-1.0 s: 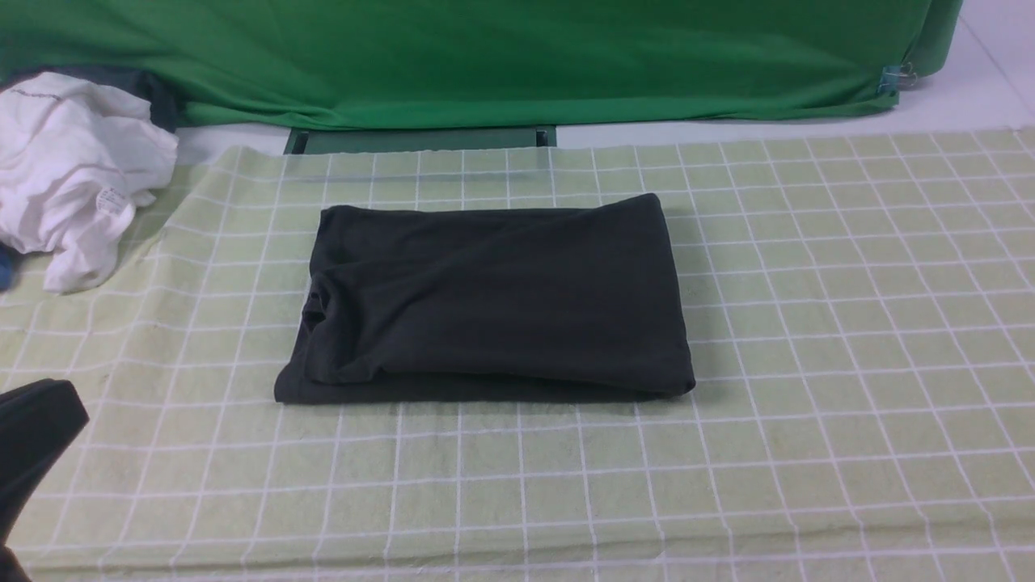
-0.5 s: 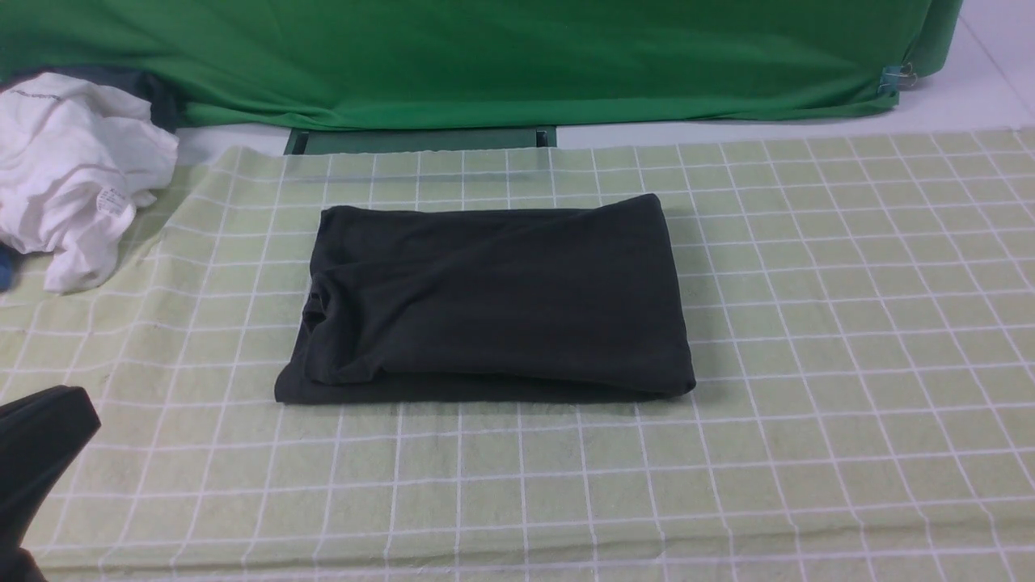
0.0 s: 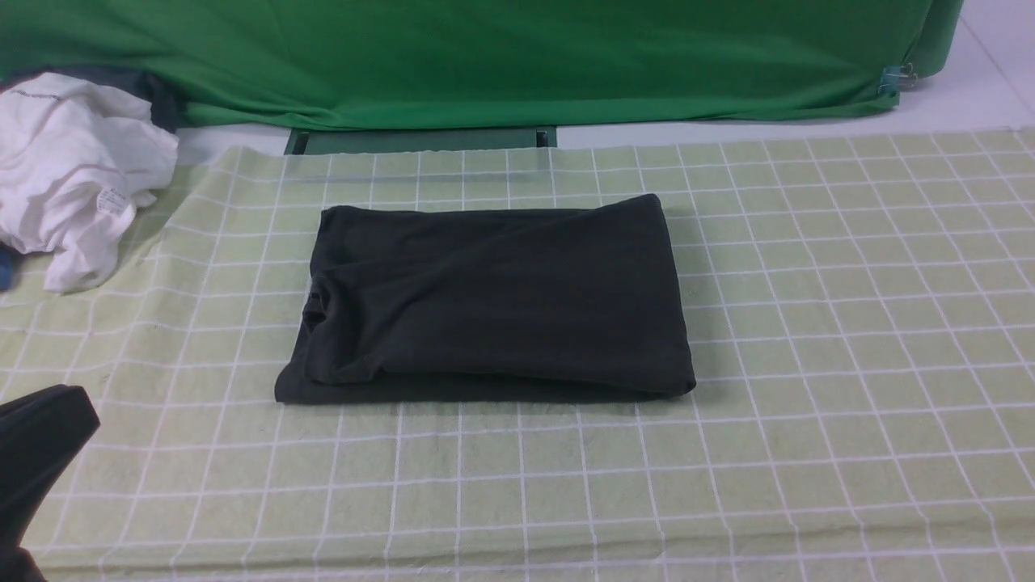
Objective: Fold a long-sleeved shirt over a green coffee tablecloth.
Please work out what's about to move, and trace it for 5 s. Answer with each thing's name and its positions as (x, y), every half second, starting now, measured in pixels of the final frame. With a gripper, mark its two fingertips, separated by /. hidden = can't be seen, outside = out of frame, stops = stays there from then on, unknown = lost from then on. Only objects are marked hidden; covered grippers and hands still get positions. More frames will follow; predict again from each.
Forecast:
robot's left gripper: (68, 411)/(70, 411) (47, 394)/(49, 394) (13, 444)/(15, 444) (30, 479)/(33, 479) stops
robot's right gripper: outside outside outside outside outside outside outside outside (1028, 509)/outside outside outside

